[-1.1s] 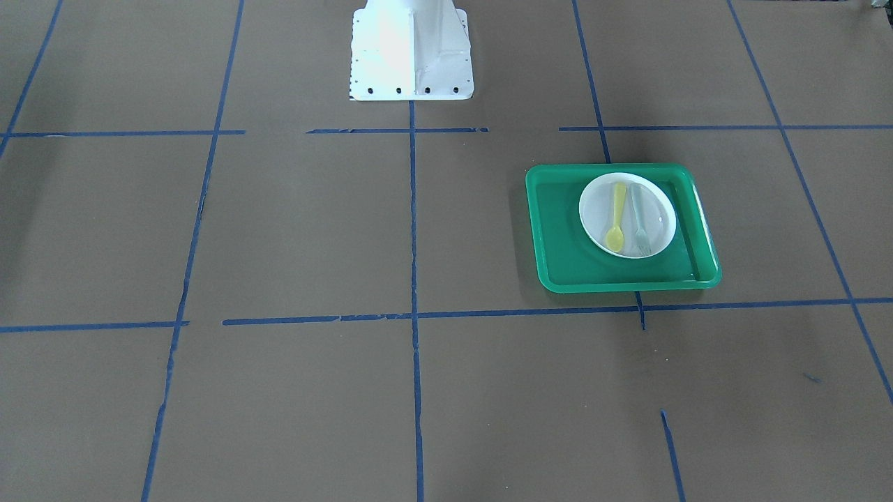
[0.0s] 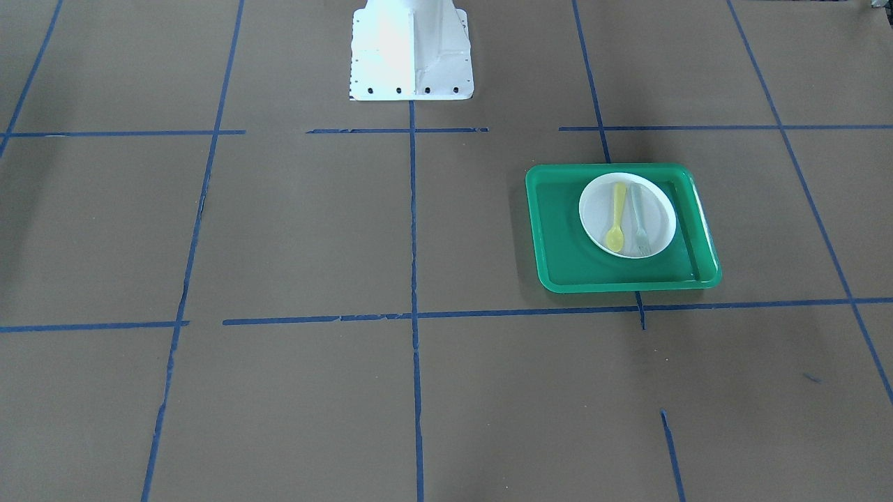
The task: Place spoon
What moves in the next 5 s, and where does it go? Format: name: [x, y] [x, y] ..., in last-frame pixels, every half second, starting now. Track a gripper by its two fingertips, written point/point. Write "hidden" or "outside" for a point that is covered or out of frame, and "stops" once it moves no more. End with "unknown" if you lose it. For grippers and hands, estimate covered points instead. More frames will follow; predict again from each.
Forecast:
yellow plastic spoon: [617, 220] [617, 220] [617, 220] [617, 220] [617, 220] [617, 220] [616, 219] [616, 217] [606, 219] [580, 228] [564, 237]
robot's left gripper: outside [882, 210]/[831, 197] [769, 225]/[724, 210] [688, 231]/[649, 220] [643, 230]/[610, 222] [628, 228]/[599, 221] [628, 227]/[603, 222] [619, 223]/[612, 222] [605, 212]/[598, 212] [572, 224]/[566, 225] [565, 239]/[558, 240]

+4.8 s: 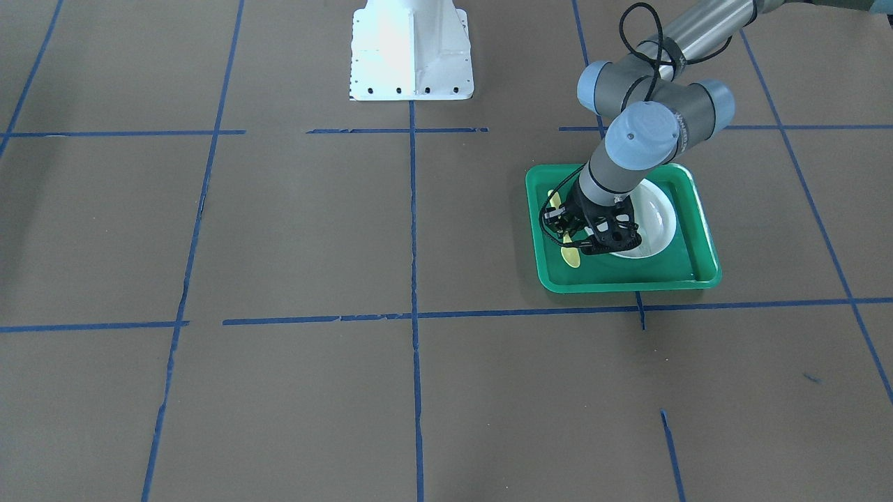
robot's left gripper: [566, 234]/[560, 235] [570, 242]/[558, 242] [638, 252]/[602, 254] [832, 246]/[791, 243] outside outside outside stops

